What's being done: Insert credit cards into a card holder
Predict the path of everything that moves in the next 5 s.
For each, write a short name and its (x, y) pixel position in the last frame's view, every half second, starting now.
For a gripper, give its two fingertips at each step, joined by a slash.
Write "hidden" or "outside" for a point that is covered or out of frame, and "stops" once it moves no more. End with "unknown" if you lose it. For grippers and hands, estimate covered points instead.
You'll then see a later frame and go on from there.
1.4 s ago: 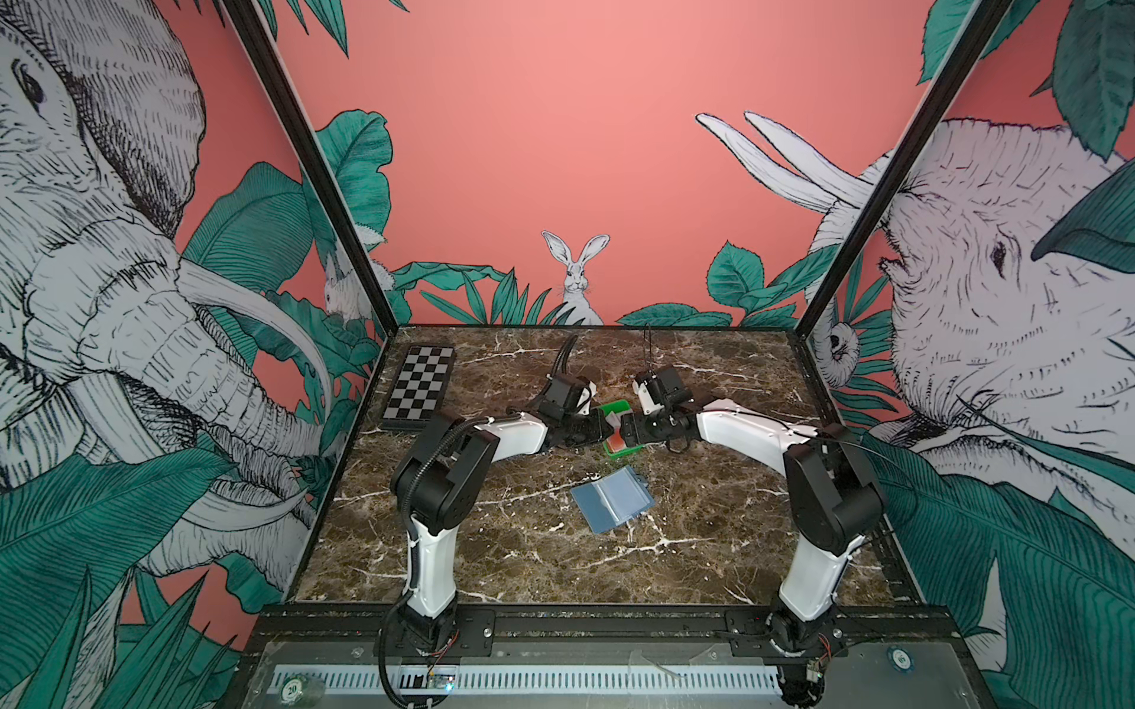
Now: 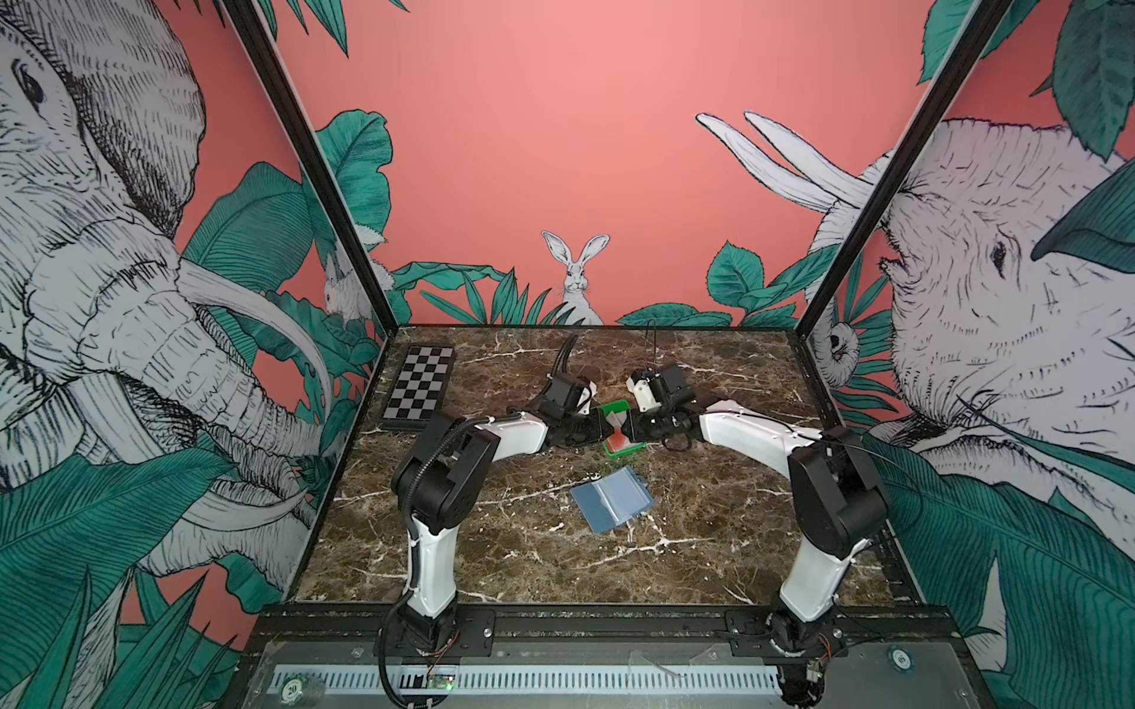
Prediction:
red and white credit card: (619, 429) (617, 429) (619, 430) (626, 430) (635, 431) (638, 438) (636, 436) (633, 438) (633, 441) (622, 447) (605, 456)
robot's left gripper: (608, 431)/(611, 430) (608, 431)/(611, 430) (607, 430)/(611, 429) (597, 436)/(602, 435) (610, 452)/(615, 452) (621, 445)/(626, 444) (624, 446)/(629, 445) (627, 447)/(630, 446) (629, 447)/(629, 447) (614, 455)/(614, 455) (600, 462)/(600, 462)
robot's right gripper: (621, 426)/(624, 426) (619, 429)/(619, 429) (622, 429)/(622, 429) (636, 429)/(636, 429) (647, 435)/(647, 435) (649, 444)/(649, 444) (646, 443)/(646, 443) (643, 445)/(643, 445) (644, 453)/(648, 454) (652, 470)/(658, 470) (653, 492)/(656, 492)

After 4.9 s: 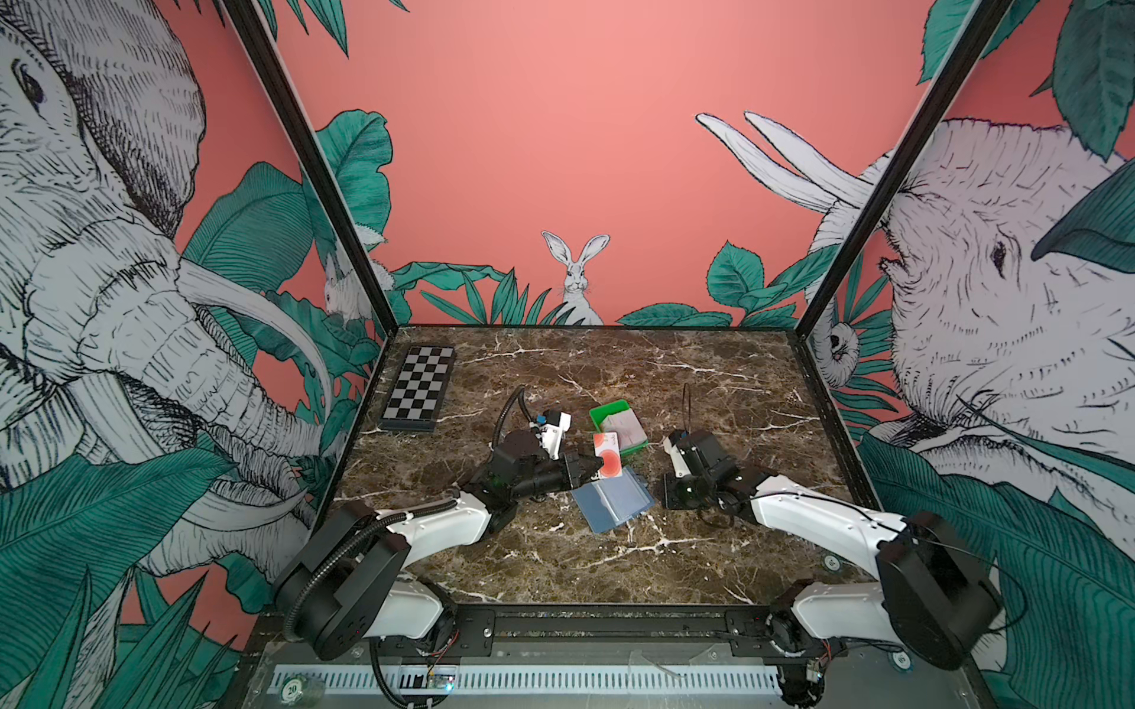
red and white credit card: (607, 456) (601, 460) (596, 465) (594, 471) (597, 479) (597, 482) (595, 483) (593, 483) (590, 486) stops
robot's left gripper: (602, 462)/(602, 462) (597, 464)/(597, 464) (592, 466)/(592, 466) (586, 480)/(586, 480) (589, 484)/(589, 484) (593, 488)/(593, 488) stops
robot's right gripper: (653, 490)/(657, 490) (653, 494)/(654, 494) (644, 501)/(644, 501) (639, 500)/(639, 500) (634, 494)/(634, 494) (629, 495)/(630, 495) stops

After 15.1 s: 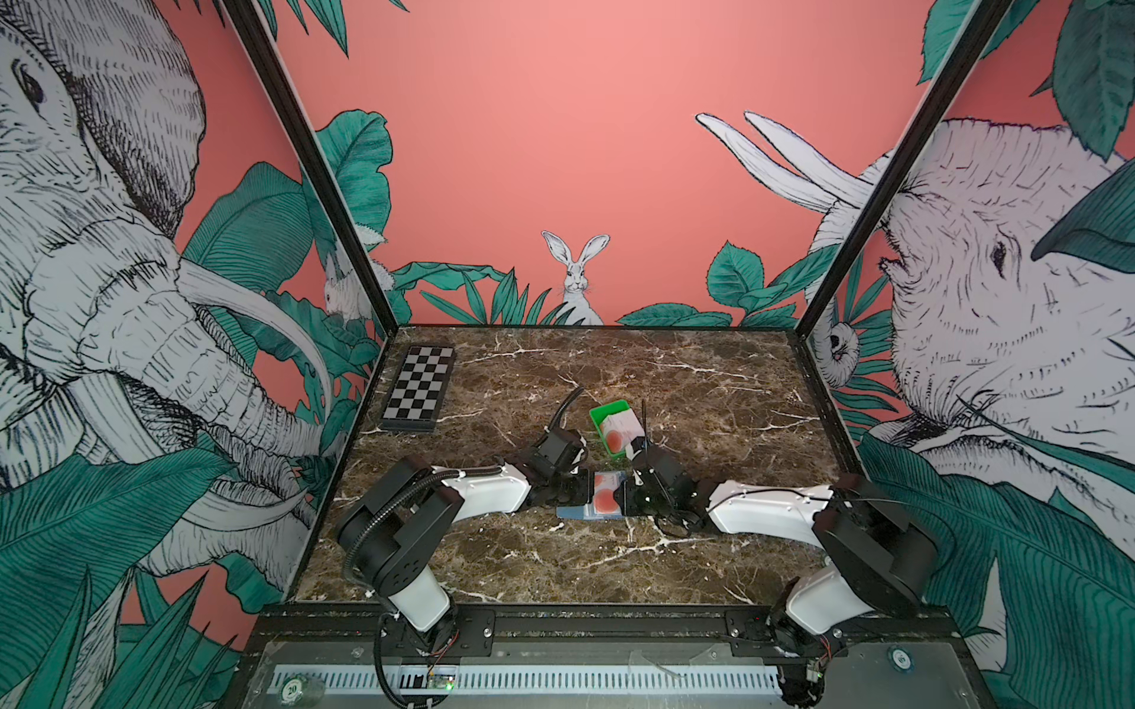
red and white credit card: (605, 495) (605, 495) (610, 488) (608, 487) (601, 489) (595, 489) (589, 489) (584, 487) (572, 491) (566, 493) (564, 495)
robot's left gripper: (593, 493)/(593, 493) (593, 494)/(593, 494) (602, 492)/(602, 492) (600, 493)/(600, 493) (593, 496)/(593, 496) (586, 495)/(586, 495) (581, 495)/(581, 495) (575, 490)/(575, 489) (559, 485)/(560, 485) (555, 482)/(556, 481) (568, 474)/(570, 474)
robot's right gripper: (612, 493)/(618, 493) (607, 495)/(613, 495) (606, 491)/(613, 490) (604, 486)/(613, 486) (599, 488)/(608, 487) (590, 485)/(599, 485) (577, 485)/(587, 484) (566, 485)/(580, 483) (555, 488)/(574, 485) (567, 489)/(587, 484) (602, 471)/(624, 465)

